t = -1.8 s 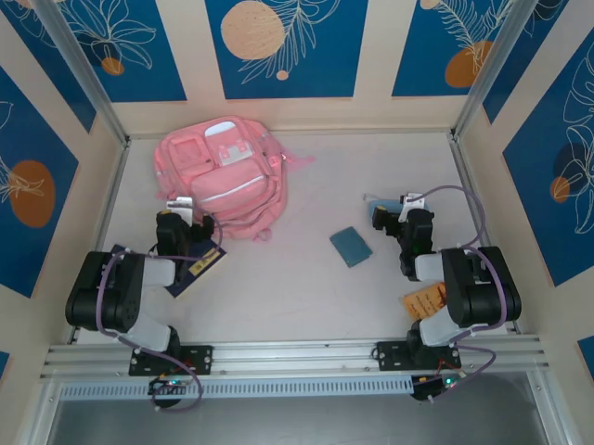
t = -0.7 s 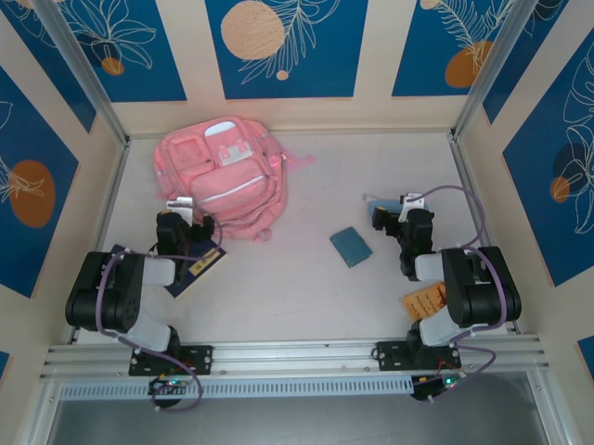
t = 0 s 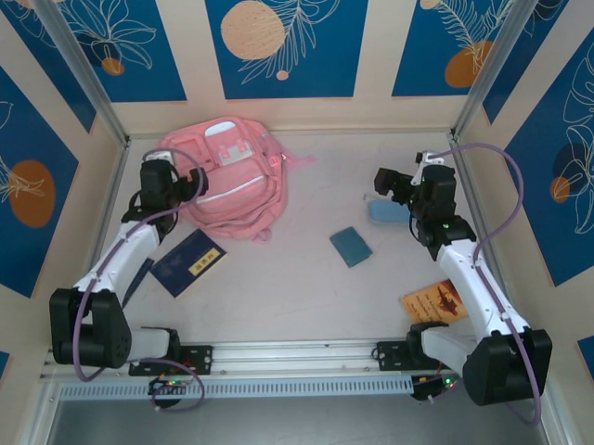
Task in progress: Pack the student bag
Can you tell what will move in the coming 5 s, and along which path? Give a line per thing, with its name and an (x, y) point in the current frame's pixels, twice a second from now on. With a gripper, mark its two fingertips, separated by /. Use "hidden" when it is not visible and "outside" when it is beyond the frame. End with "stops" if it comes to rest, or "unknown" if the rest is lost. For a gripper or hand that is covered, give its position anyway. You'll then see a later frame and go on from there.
pink backpack: (221, 178) (222, 179) (242, 194) (262, 209) (278, 222) (277, 211) (277, 204) (276, 203) (275, 202) (276, 200) (278, 198)
small teal wallet: (351, 247) (351, 247) (363, 253) (375, 259) (385, 263) stops
robot's left gripper: (166, 184)/(199, 175) (232, 169)/(256, 161) (257, 174)/(276, 170) (307, 215)/(324, 219) (276, 225)/(292, 226) (261, 242)/(272, 240) (246, 214)/(265, 213) (283, 214)/(302, 221) (289, 219)/(299, 223) (293, 213)/(294, 213) (278, 185)/(278, 185)
robot's right gripper: (384, 172)/(417, 180) (358, 199)/(385, 210) (349, 205)/(376, 216) (355, 209)/(381, 223) (342, 215)/(364, 225) (321, 230)/(336, 236) (296, 236)/(313, 243) (348, 216)/(370, 230) (353, 225)/(374, 239) (353, 224)/(371, 233) (337, 209)/(350, 211)

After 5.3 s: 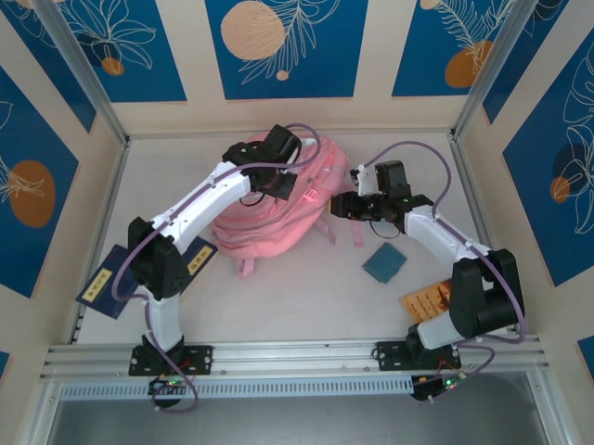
robot's left gripper: (278, 186)/(278, 186) (276, 184)/(277, 184) (271, 184)/(271, 184) (272, 184)/(272, 184) (272, 184)/(272, 184) (276, 183)/(277, 183) (285, 183)/(285, 183) (285, 176)/(285, 176) (285, 177)/(285, 177) (287, 177)/(287, 177) (274, 172)/(291, 174)
robot's right gripper: (329, 207)/(336, 207) (327, 200)/(335, 201) (320, 202)/(329, 201) (317, 205)/(322, 204) (316, 208)/(319, 208) (308, 226)/(309, 225) (304, 235)/(314, 230) (306, 238)/(320, 231) (308, 229)/(326, 222) (308, 230)/(312, 228) (317, 227)/(318, 227)

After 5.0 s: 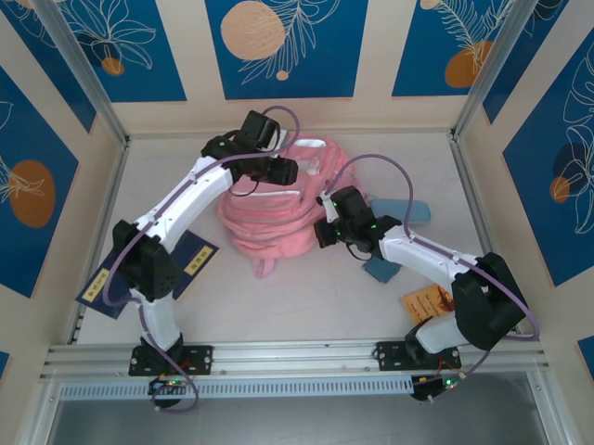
pink backpack: (286, 196) (289, 193) (291, 193) (291, 192) (291, 191) (290, 189) (288, 189) (284, 189) (278, 188) stops
robot's left gripper: (274, 172)/(291, 175) (280, 198)/(293, 208) (302, 219)/(309, 227) (306, 217)/(306, 217) (311, 210)/(311, 210) (306, 210)/(306, 210) (303, 212)/(303, 212) (295, 212)/(300, 215) (272, 232)/(288, 234) (275, 235)/(288, 234) (273, 234)/(278, 233)
robot's right gripper: (318, 227)/(318, 227) (328, 222)/(329, 222) (328, 221)/(329, 221) (328, 221)/(329, 221) (312, 235)/(312, 235) (328, 210)/(341, 216) (322, 200)/(330, 209) (309, 205)/(309, 206) (296, 201)/(296, 201) (292, 202)/(293, 203) (291, 203)/(291, 204)

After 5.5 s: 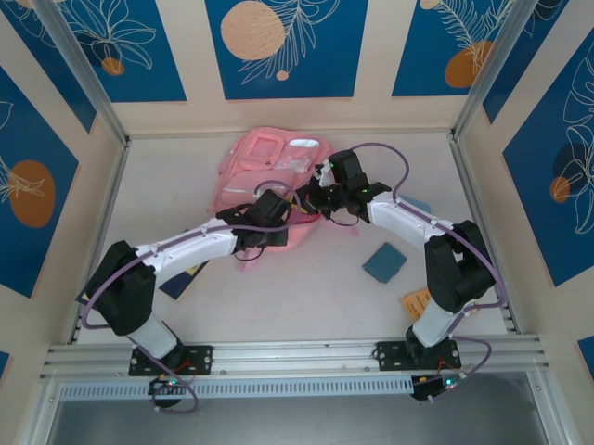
pink backpack: (273, 187) (273, 187) (274, 187) (283, 188) (289, 192) (298, 201) (300, 203) (302, 202) (297, 196) (291, 189) (284, 181)
robot's left gripper: (272, 233)/(281, 233) (271, 233)/(271, 233) (261, 232)/(261, 232) (235, 234)/(235, 234) (251, 236)/(251, 236) (285, 250)/(285, 250) (289, 254)/(289, 254) (280, 255)/(280, 255) (259, 245)/(259, 245) (244, 226)/(244, 226) (206, 222)/(225, 218)
robot's right gripper: (290, 202)/(290, 203) (293, 205)/(293, 206) (302, 207)/(302, 207) (313, 208)/(313, 208) (321, 208)/(335, 218) (328, 227)/(343, 238) (331, 238)/(341, 248) (346, 236)/(346, 236) (348, 214)/(349, 215) (340, 205)/(341, 205) (309, 217)/(311, 218)

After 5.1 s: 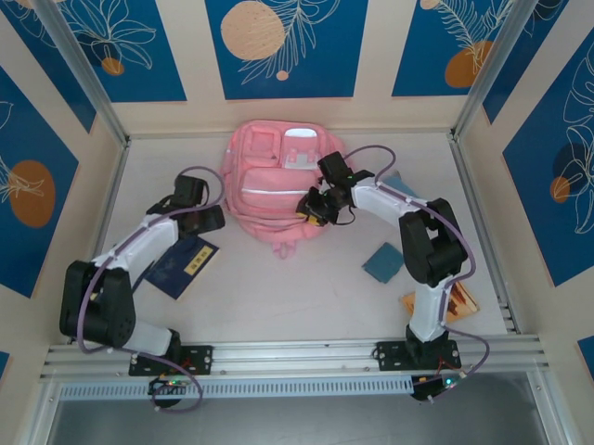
navy book with yellow label: (181, 264) (182, 265) (200, 260) (240, 278) (240, 278) (240, 279) (240, 279) (243, 279) (248, 277) (254, 273) (256, 272)
robot's left gripper: (193, 225)/(216, 219) (174, 276)/(203, 260) (200, 273)/(228, 258) (243, 291)/(272, 280) (210, 271)/(240, 259) (206, 284)/(230, 273) (213, 283)/(232, 275) (216, 289)/(234, 281) (229, 281)/(243, 273) (237, 277)/(247, 268) (229, 282)/(244, 273)
robot's right gripper: (300, 214)/(308, 219) (300, 202)/(321, 212) (306, 213)/(326, 222) (310, 224)/(331, 232) (275, 257)/(293, 258) (264, 274)/(275, 273) (265, 273)/(273, 272) (265, 272)/(272, 272) (268, 269)/(276, 269) (274, 265)/(281, 265) (277, 265)/(280, 265)

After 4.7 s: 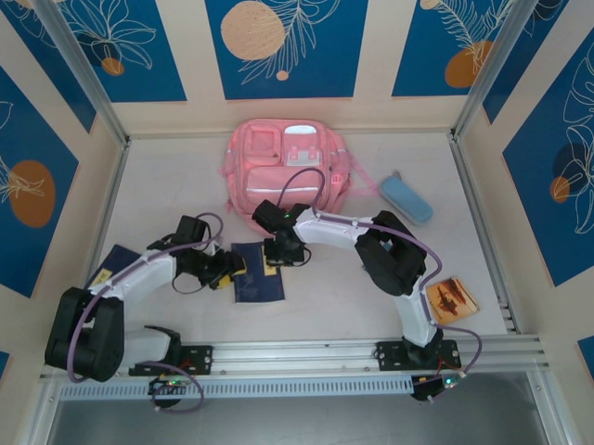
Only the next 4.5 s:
navy book with yellow label: (257, 272) (256, 272) (257, 271) (239, 247) (244, 188) (259, 155) (262, 151) (277, 161) (319, 190) (332, 204)
robot's left gripper: (234, 280)/(245, 271) (231, 283)/(244, 274) (239, 277)/(246, 272) (223, 255)/(223, 255) (235, 188)/(236, 188) (253, 162)/(253, 161) (256, 160)/(256, 160) (252, 180)/(258, 167) (247, 191)/(266, 187) (261, 198)/(276, 198)
robot's right gripper: (277, 265)/(281, 265) (277, 265)/(280, 265) (276, 265)/(280, 265) (270, 258)/(291, 258) (284, 207)/(304, 224) (279, 167)/(285, 188) (281, 162)/(282, 175) (290, 170)/(290, 172) (326, 199)/(327, 201) (339, 214)/(340, 215)

